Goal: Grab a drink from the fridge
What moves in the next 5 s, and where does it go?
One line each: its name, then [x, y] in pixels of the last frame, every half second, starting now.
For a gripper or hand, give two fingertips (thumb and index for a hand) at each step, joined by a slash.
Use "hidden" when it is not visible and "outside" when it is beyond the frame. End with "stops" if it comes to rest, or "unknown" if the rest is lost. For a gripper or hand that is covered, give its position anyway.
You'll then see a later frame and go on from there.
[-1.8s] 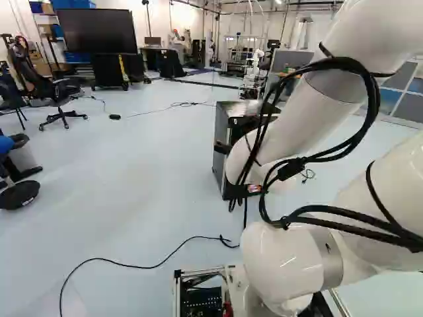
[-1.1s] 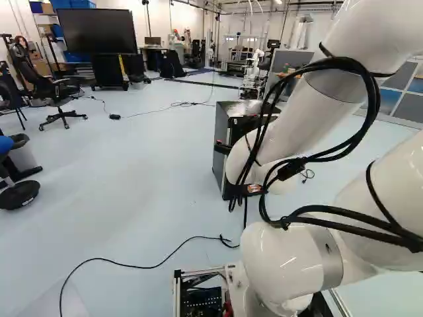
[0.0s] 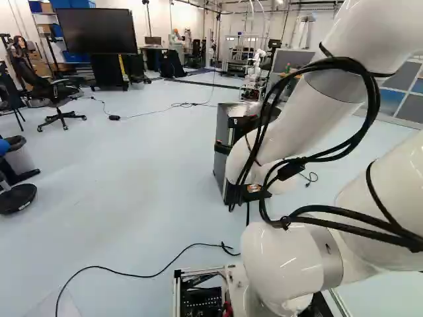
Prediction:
robot gripper: [215, 145]/[250, 145] [215, 145]/[250, 145] [211, 142]/[244, 143] [206, 138]/[238, 140] [202, 135]/[232, 138] [200, 133]/[228, 137] [204, 131]/[228, 137] [209, 130]/[228, 137] [213, 129]/[229, 136] [218, 128]/[231, 136] [223, 127]/[233, 134]

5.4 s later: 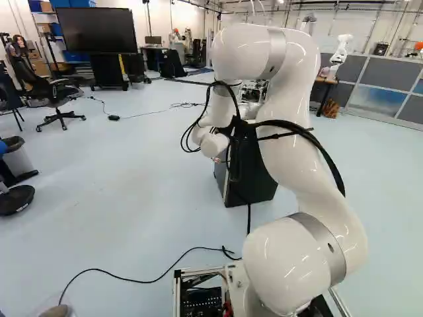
black mini fridge door: [258, 163] [258, 163] [258, 163] [258, 163] [258, 163] [258, 163] [260, 165] [263, 169] [267, 174] [272, 177] [280, 180]
robot gripper: [226, 126]/[235, 133] [230, 125]/[237, 133] [232, 125]/[238, 133] [234, 125]/[239, 133] [235, 125]/[241, 133] [236, 125]/[242, 133] [241, 127]/[247, 134] [247, 129]/[253, 136] [255, 131]/[261, 139] [263, 134]/[269, 141] [272, 137]/[277, 144]

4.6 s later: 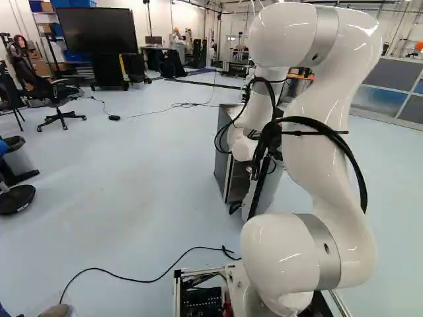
black mini fridge door: [273, 178] [282, 181] [293, 184] [305, 184] [314, 182] [315, 182] [315, 182] [315, 182] [315, 182] [315, 182] [320, 177]
robot gripper: [265, 135]/[271, 142] [274, 137]/[279, 145] [282, 140]/[286, 147] [284, 141]/[289, 148] [286, 138]/[291, 145] [290, 133]/[295, 140] [292, 128]/[297, 135] [294, 124]/[299, 131] [297, 121]/[301, 129] [301, 120]/[305, 128] [305, 120]/[309, 127]

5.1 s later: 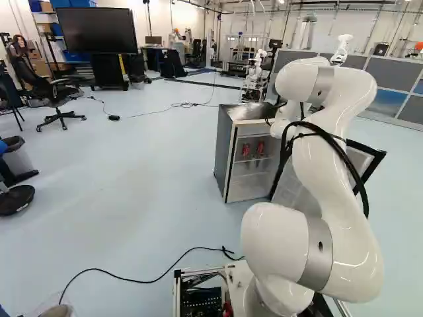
robot gripper: [306, 120]/[310, 127] [306, 121]/[310, 128] [302, 121]/[309, 129] [292, 123]/[303, 130] [281, 124]/[297, 131] [271, 125]/[292, 132] [262, 126]/[288, 132] [254, 131]/[282, 134] [250, 136]/[278, 137] [249, 141]/[276, 141] [248, 145]/[273, 145]

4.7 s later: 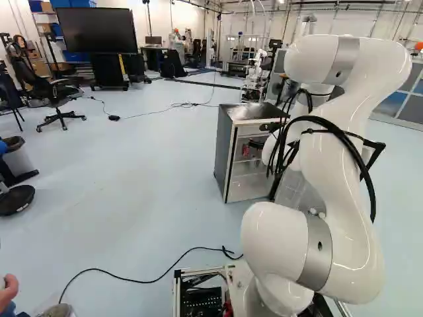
robot gripper: [249, 143]/[276, 143] [247, 146]/[272, 146] [245, 150]/[268, 150] [243, 153]/[265, 152] [242, 155]/[262, 154] [241, 155]/[260, 154] [240, 155]/[259, 154] [239, 154]/[257, 154] stops
human hand on the left: outside outside [1, 258]/[3, 264] [0, 261]/[2, 268] outside outside outside [0, 264]/[1, 273] [0, 262]/[1, 271] stops
human hand on the right: [1, 293]/[7, 277] [5, 302]/[10, 288] [8, 311]/[12, 298] [6, 315]/[10, 305] [3, 316]/[7, 310] stops

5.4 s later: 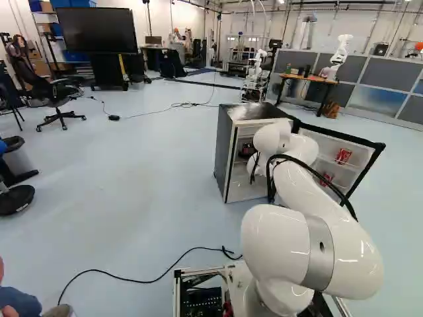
red soda can: [246, 151] hidden hidden hidden hidden hidden [251, 151] [252, 151] [255, 152] [257, 153] [260, 153]
robot gripper: [239, 153]/[255, 152] [240, 152]/[253, 151] [241, 152]/[251, 151] [242, 151]/[250, 150] [243, 150]/[251, 149] [244, 150]/[252, 149] [246, 151]/[254, 150] [248, 152]/[256, 151] [251, 152]/[259, 152] [253, 153]/[262, 153] [256, 152]/[265, 152]
human hand on the right: [1, 314]/[7, 307] [2, 313]/[9, 308] [3, 313]/[11, 308] [4, 312]/[13, 308] [3, 313]/[13, 308] [2, 313]/[13, 308] [2, 313]/[12, 308] [2, 302]/[10, 296] [1, 285]/[6, 276] [0, 267]/[2, 256] [0, 255]/[1, 246]

